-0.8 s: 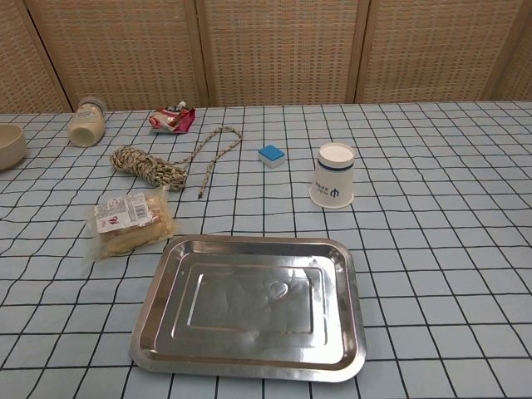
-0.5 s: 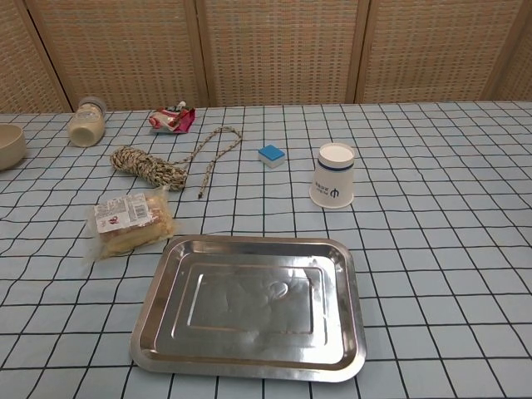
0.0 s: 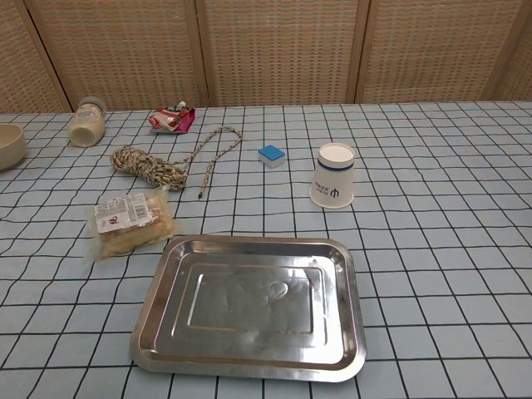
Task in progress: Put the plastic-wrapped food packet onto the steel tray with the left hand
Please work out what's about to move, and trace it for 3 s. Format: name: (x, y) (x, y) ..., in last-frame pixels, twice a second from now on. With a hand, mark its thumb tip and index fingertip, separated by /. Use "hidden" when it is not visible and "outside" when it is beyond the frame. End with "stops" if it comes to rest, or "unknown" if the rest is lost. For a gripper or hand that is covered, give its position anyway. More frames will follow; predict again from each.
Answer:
plastic-wrapped food packet: (132, 223) (132, 223) (134, 222) (137, 217) (163, 205) (240, 246) (260, 297)
left robot hand: outside (27, 231)/(95, 150) (70, 243)/(133, 178) (109, 247)/(165, 195) (140, 234)/(191, 181) (200, 263)/(264, 196) (177, 254)/(251, 162)

